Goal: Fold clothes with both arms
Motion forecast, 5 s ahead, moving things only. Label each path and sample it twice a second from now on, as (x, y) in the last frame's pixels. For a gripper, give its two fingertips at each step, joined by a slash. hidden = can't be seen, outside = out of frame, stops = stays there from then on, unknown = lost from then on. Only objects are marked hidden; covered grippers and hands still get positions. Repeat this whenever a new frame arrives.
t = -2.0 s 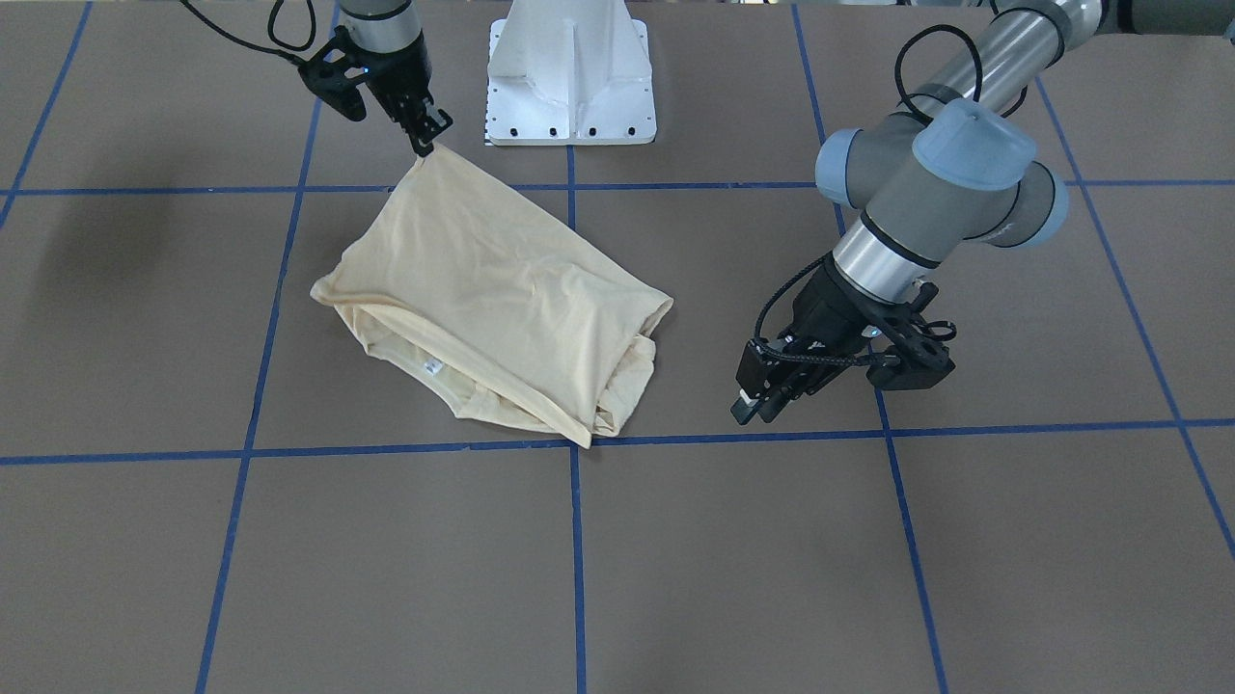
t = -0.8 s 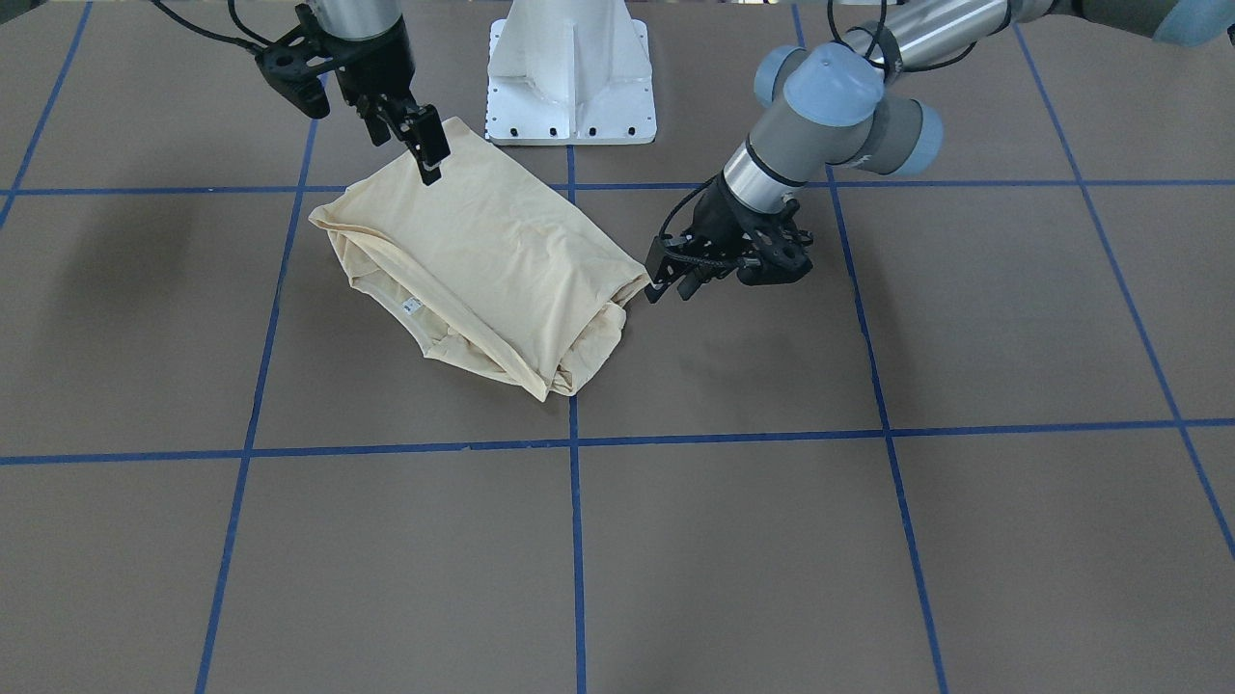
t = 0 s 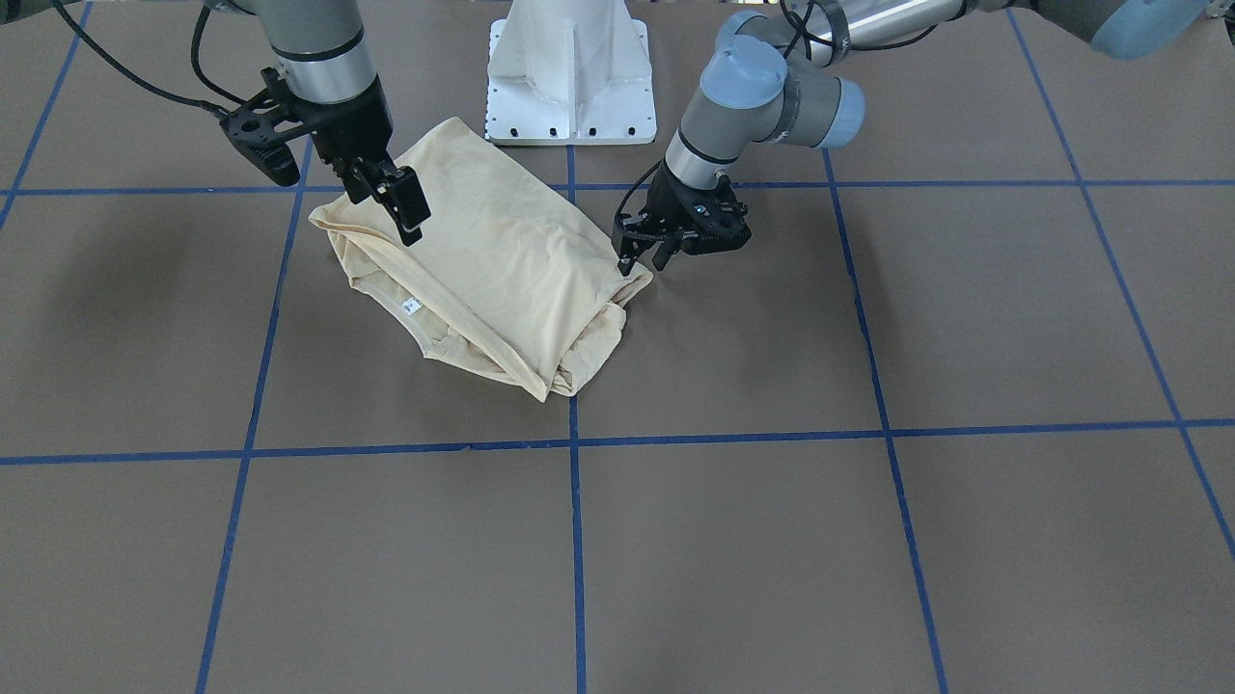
cream T-shirt: (486, 264) (486, 264) (486, 264) (511, 287) (562, 333) (613, 379) stops
robot's left gripper: (654, 269)/(622, 273) (653, 270)/(622, 274) (646, 273)/(631, 275) (658, 295)/(657, 295) (718, 395)/(716, 395) (723, 510)/(717, 510) (774, 476)/(738, 475) (808, 451)/(772, 449) stops
robot's right gripper: (412, 242)/(364, 203) (408, 245)/(360, 206) (403, 248)/(356, 208) (403, 251)/(356, 210) (406, 249)/(359, 209) (435, 248)/(387, 211) (497, 240)/(458, 208) (535, 243)/(511, 211) (552, 263)/(534, 233) stops

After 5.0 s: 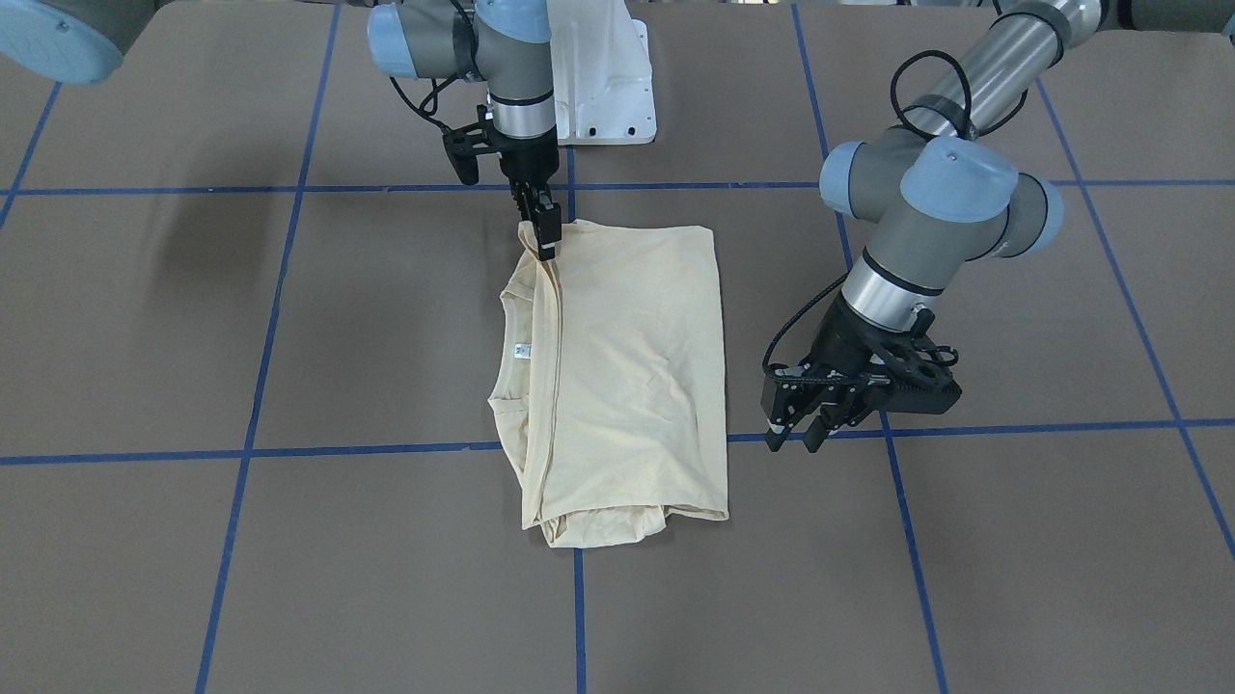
cream T-shirt: (614, 380) (614, 380) (614, 380) (614, 380) (614, 380) (613, 379) (612, 377) (610, 375) (605, 365) (600, 357) (597, 352)
robot's left gripper: (806, 449)/(770, 447) (805, 449)/(770, 447) (804, 448)/(768, 447) (804, 448)/(768, 446) (805, 445)/(769, 443) (805, 444)/(769, 442) (804, 442)/(768, 440) (803, 437)/(767, 435) (801, 433)/(765, 432) (759, 354)/(729, 354) (706, 233)/(684, 236)
robot's right gripper: (546, 260)/(531, 236) (545, 257)/(530, 232) (545, 254)/(532, 233) (547, 254)/(534, 233) (546, 254)/(542, 248) (546, 249)/(545, 247) (537, 237)/(536, 235) (531, 233)/(530, 231) (525, 227)/(524, 225) (507, 212)/(506, 210) (506, 208)/(505, 207)

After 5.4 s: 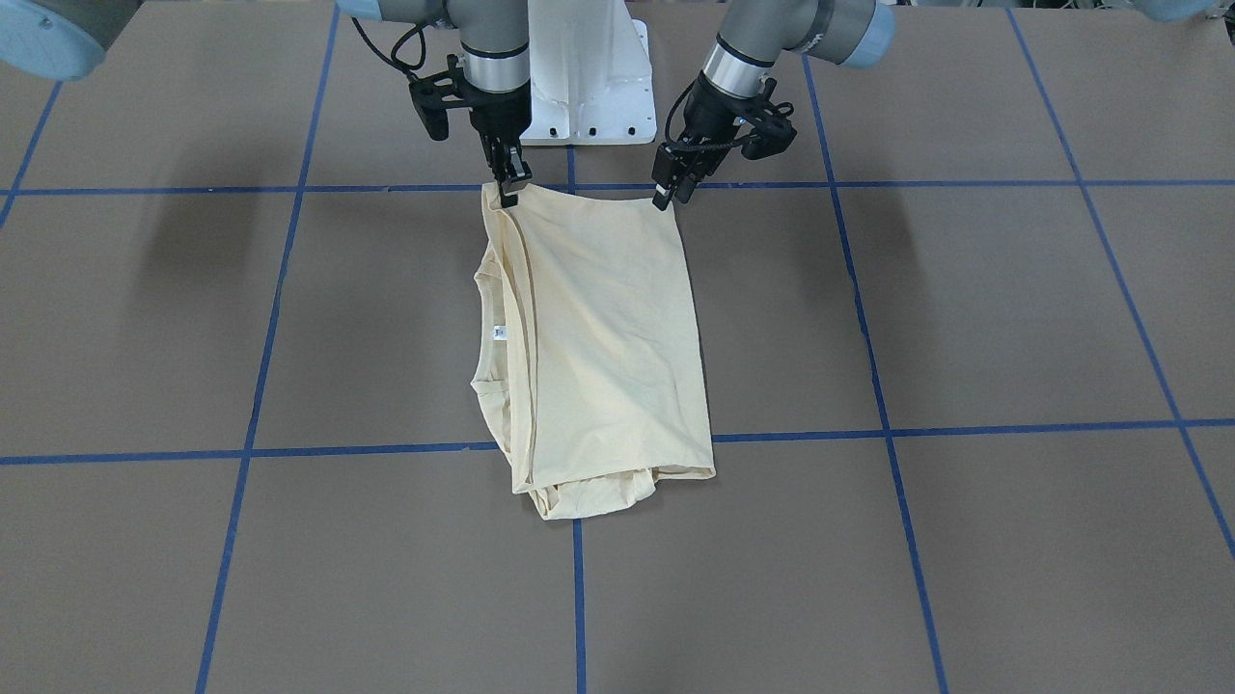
cream T-shirt: (594, 347) (594, 347) (594, 341) (592, 322) (590, 304) (592, 317) (597, 354) (602, 373) (606, 392) stops
robot's left gripper: (678, 203)/(657, 210) (669, 204)/(648, 211) (672, 207)/(652, 214) (661, 209)/(660, 209) (654, 155)/(653, 155) (651, 174)/(650, 174) (679, 279)/(678, 279) (705, 385)/(705, 386) (772, 475)/(747, 491) (825, 488)/(785, 506) (954, 454)/(886, 447)
robot's right gripper: (508, 207)/(507, 205) (508, 207)/(507, 205) (509, 206)/(508, 205) (509, 206)/(508, 205) (502, 181)/(501, 179) (486, 213)/(486, 211) (512, 314)/(511, 312) (520, 396)/(518, 394) (521, 515)/(502, 479) (487, 555)/(448, 489) (313, 552)/(256, 502)

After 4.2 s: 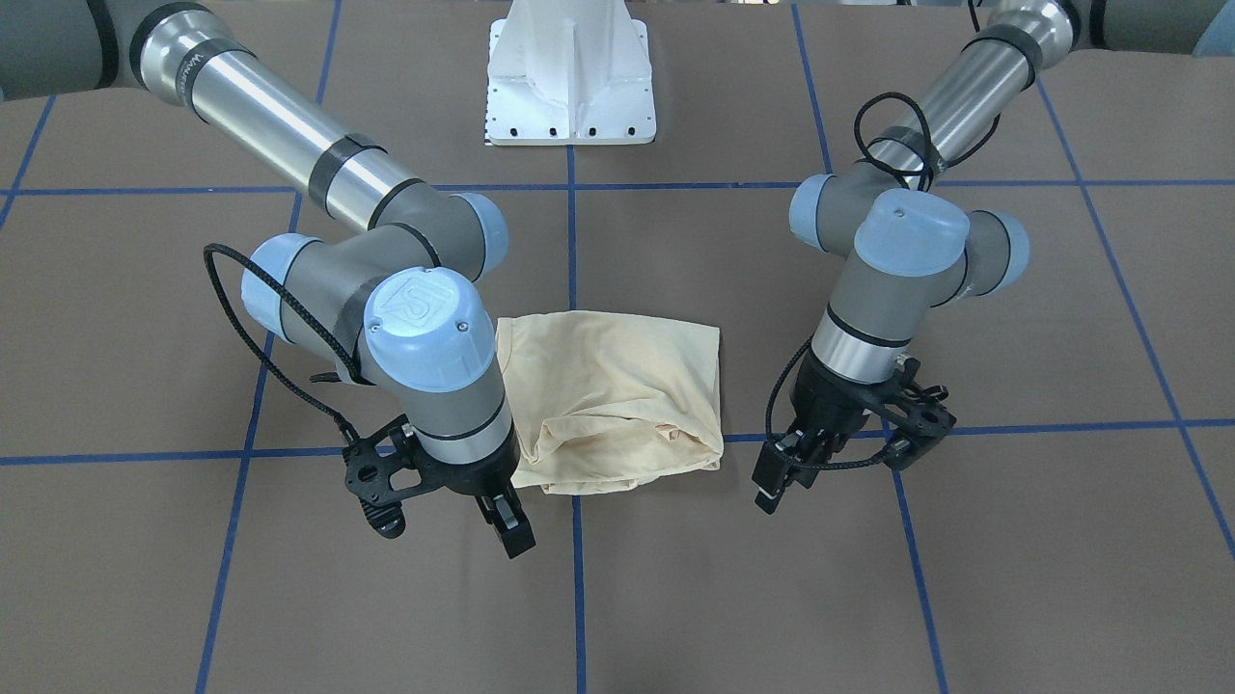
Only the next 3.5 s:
robot's left gripper: (799, 485)/(763, 507) (852, 477)/(805, 488) (1036, 444)/(958, 430) outside/(1182, 367) outside outside outside outside
robot's right gripper: (513, 540)/(484, 483) (442, 556)/(398, 494) (224, 544)/(158, 500) outside outside outside outside outside

